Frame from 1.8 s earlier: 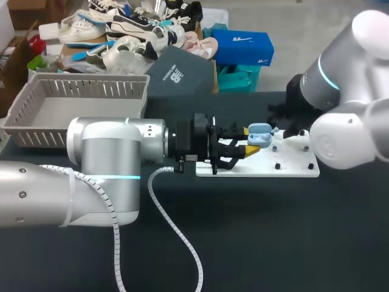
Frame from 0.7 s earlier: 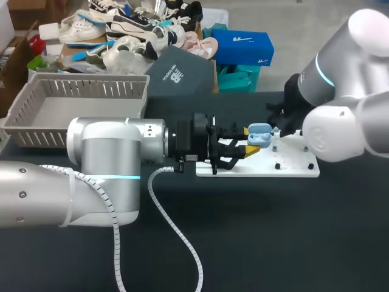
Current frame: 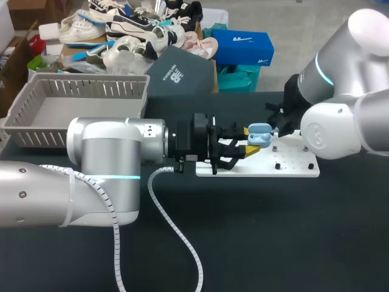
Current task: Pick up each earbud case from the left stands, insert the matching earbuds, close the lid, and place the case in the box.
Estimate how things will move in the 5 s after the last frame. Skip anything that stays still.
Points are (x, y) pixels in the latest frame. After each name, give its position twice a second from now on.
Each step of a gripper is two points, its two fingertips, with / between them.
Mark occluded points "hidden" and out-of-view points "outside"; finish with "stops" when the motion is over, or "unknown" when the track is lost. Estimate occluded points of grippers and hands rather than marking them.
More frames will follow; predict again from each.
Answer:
robot's right gripper: (270, 132)/(279, 134) (272, 132)/(278, 133) (273, 132)/(278, 133) (273, 130)/(277, 131) (281, 129)/(286, 130) (295, 132)/(301, 131) (306, 145)/(312, 143) (308, 145)/(312, 142) (287, 140)/(290, 136) (269, 136)/(272, 132) (258, 135)/(261, 130)

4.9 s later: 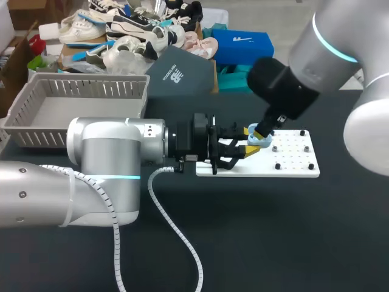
light blue earbud: hidden hidden hidden hidden hidden (269, 131) (269, 130) (264, 137) (264, 137) (264, 137) hidden
robot's right gripper: (259, 135)/(262, 131) (257, 134)/(260, 130) (258, 135)/(261, 131) (256, 135)/(260, 131) (256, 136)/(260, 132) (255, 136)/(258, 132) (254, 137)/(259, 130) (259, 123)/(265, 116) (257, 117)/(263, 112) (257, 119)/(262, 114) (261, 125)/(267, 119)

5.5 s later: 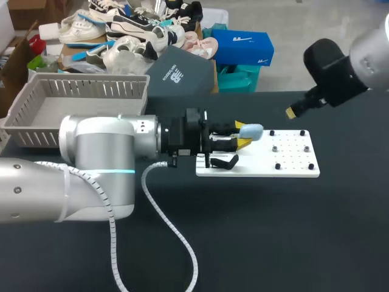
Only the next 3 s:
light blue earbud case: (251, 132) (188, 100) (158, 91) (136, 88) (124, 90) (123, 98) (126, 116)
robot's left gripper: (250, 130)/(251, 140) (186, 97)/(189, 106) (139, 84)/(142, 92) (130, 86)/(134, 93) (121, 90)/(124, 97) (121, 98)/(123, 104) (117, 93)/(121, 106)
robot's right gripper: (291, 114)/(298, 109) (299, 121)/(308, 119) (291, 114)/(300, 113) (283, 109)/(293, 108) (288, 112)/(297, 112) (292, 115)/(301, 115) (292, 113)/(301, 114)

